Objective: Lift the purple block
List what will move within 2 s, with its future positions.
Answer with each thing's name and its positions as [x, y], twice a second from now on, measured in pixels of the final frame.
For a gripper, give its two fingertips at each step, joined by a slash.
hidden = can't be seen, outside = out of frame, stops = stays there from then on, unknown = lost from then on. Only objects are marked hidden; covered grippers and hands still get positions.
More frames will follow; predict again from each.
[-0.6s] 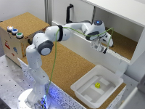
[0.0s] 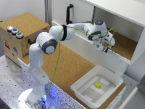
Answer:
gripper: [111, 45]/[104, 41] [112, 44]/[105, 41] [113, 44]/[107, 41] [112, 44]/[109, 42] [112, 44]/[109, 43]

